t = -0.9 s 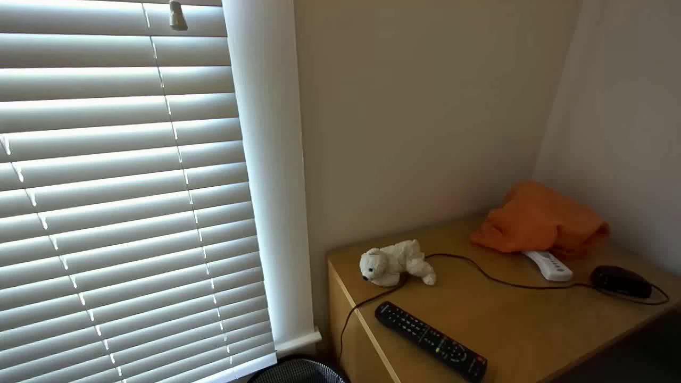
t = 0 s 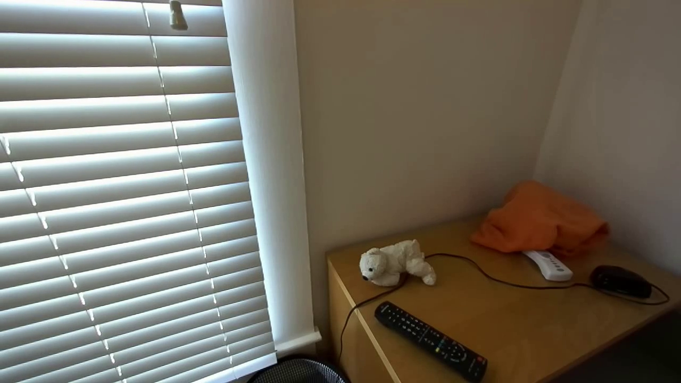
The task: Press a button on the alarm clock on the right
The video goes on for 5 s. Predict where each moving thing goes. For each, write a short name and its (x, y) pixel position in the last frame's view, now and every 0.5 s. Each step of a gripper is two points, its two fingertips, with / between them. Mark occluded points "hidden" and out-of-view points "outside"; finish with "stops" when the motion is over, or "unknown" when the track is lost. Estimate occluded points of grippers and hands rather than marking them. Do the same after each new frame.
gripper: outside outside/(661, 208) outside/(623, 190) outside/(632, 200) outside/(642, 216) outside/(631, 224) outside/(631, 222) (664, 236)/(616, 229) (636, 249)/(617, 246) (627, 257)/(626, 257) (629, 266)/(629, 266)

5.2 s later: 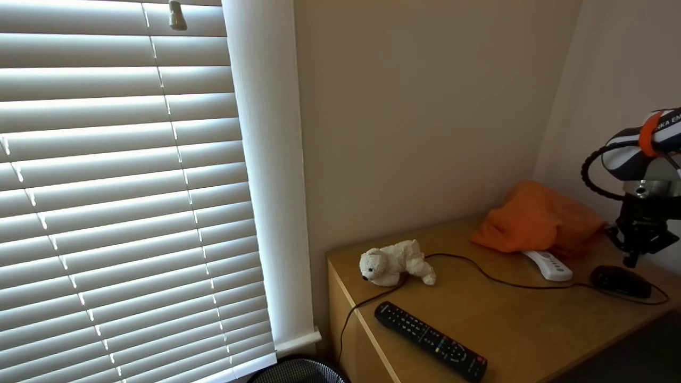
black alarm clock: (620, 282) (620, 282) (620, 282) (619, 282) (612, 283) (598, 281) (596, 280) stops
gripper: (629, 266)/(628, 266) (624, 264)/(624, 263) (622, 266)/(622, 266) (622, 266)/(622, 266) (613, 267)/(613, 267) (596, 265)/(596, 265) (589, 264)/(589, 264) (599, 258)/(599, 258) (623, 245)/(612, 242) (670, 237)/(625, 232) outside/(642, 229)

